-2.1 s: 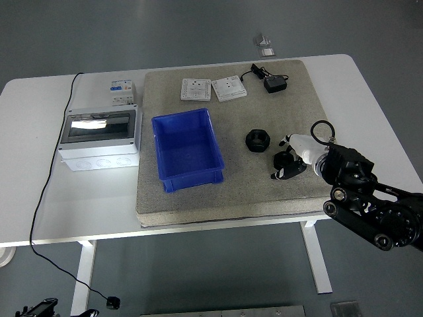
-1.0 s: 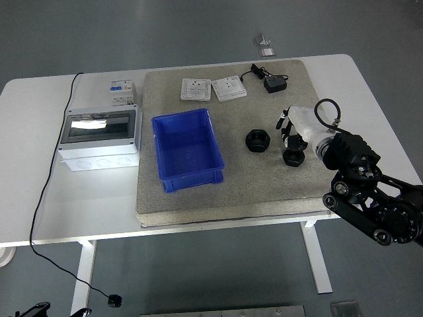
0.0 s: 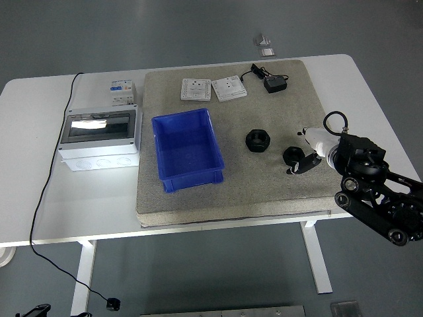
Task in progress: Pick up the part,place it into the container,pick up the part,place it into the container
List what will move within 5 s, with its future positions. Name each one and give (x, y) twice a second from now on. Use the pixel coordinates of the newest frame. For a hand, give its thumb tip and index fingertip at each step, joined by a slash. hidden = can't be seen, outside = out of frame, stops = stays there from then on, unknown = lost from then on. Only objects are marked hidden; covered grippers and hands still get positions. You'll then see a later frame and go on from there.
small black hex nut: (293, 157) (293, 156) (286, 142) (259, 125) (191, 133) (181, 141) (196, 154) (208, 168) stops
white and black robot hand: (288, 172)/(298, 133) (291, 168)/(298, 141) (286, 154)/(289, 131) (261, 139)/(261, 113) (197, 149)/(189, 119) (189, 155)/(178, 128) (192, 153)/(190, 118) (226, 139)/(240, 98) (285, 120)/(304, 99) (297, 107)/(303, 109) (298, 105)/(301, 119)

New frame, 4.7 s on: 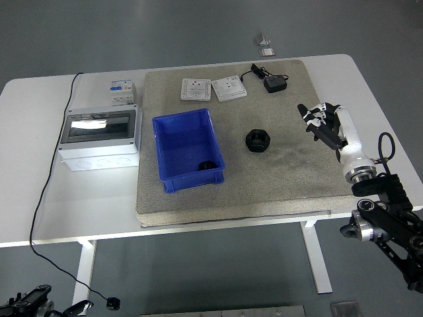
large black hex nut: (258, 141) (258, 141) (258, 141) (258, 141) (258, 141) (257, 143) (254, 131) (224, 133) (189, 149) (199, 154) (191, 153)
white and black robot hand: (299, 106)/(304, 118) (297, 104)/(300, 120) (263, 118)/(270, 124) (235, 132)/(247, 108) (237, 148)/(247, 111) (246, 157)/(250, 129) (246, 143)/(247, 119) (218, 147)/(214, 120) (186, 164)/(175, 136) (199, 163)/(188, 135) (223, 134)/(227, 99)

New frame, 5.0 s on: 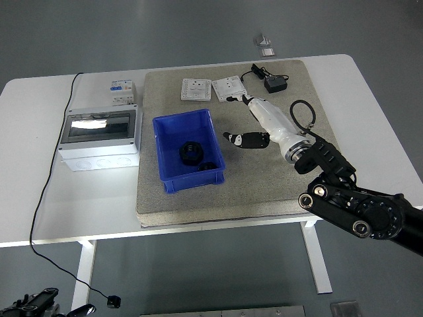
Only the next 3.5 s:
white and black robot hand: (223, 134)/(227, 99) (305, 129)/(319, 112) (315, 132)/(322, 118) (320, 125)/(322, 127) (313, 116)/(313, 139) (306, 118)/(301, 147) (302, 117)/(295, 150) (295, 120)/(290, 147)

